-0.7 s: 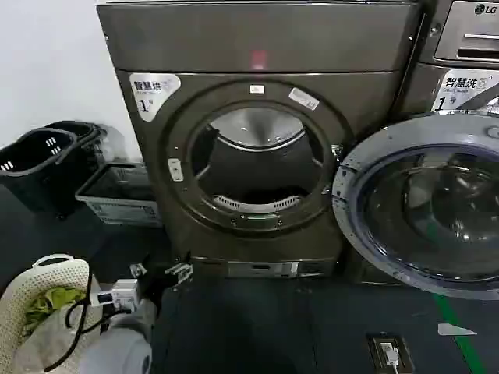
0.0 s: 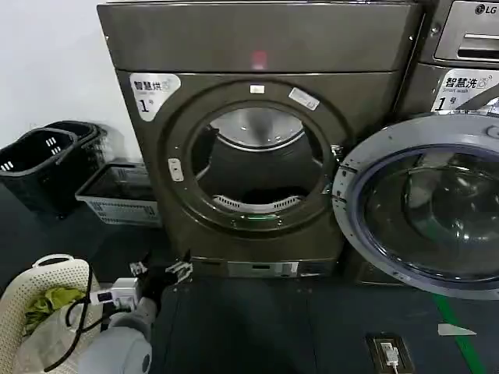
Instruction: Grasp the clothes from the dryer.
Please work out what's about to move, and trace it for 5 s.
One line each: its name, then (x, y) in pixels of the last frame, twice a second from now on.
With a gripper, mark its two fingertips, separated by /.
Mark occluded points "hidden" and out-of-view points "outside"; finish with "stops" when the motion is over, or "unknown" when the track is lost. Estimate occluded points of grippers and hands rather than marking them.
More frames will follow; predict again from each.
black garment: (269, 197) (257, 197) (246, 197) (234, 197) (233, 198) (232, 202) (234, 211) (232, 225) (229, 238) (227, 253) (229, 269)
black two-finger gripper: (150, 252)/(189, 250) (150, 251)/(189, 250) (151, 251)/(190, 250) (152, 251)/(190, 250) (155, 248)/(194, 248) (156, 248)/(195, 249) (158, 249)/(197, 250) (159, 249)/(198, 251) (161, 250)/(199, 252) (163, 251)/(201, 253) (170, 248)/(207, 251)

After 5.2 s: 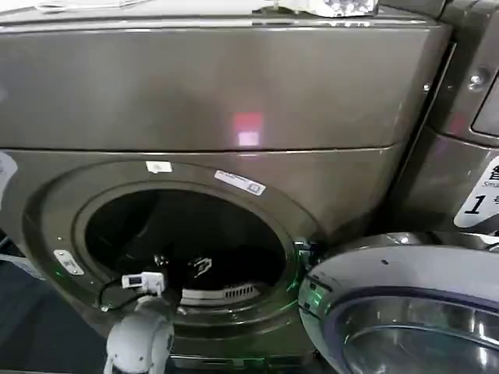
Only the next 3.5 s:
black garment: (230, 268) (230, 268) (230, 268) (230, 268) (232, 268) (236, 266) (233, 258) (221, 251)
black two-finger gripper: (175, 244)/(212, 248) (198, 236)/(227, 252) (226, 244)/(228, 267) (224, 251)/(223, 272) (221, 255)/(219, 275) (220, 260)/(218, 271) (219, 245)/(220, 250) (200, 225)/(204, 227)

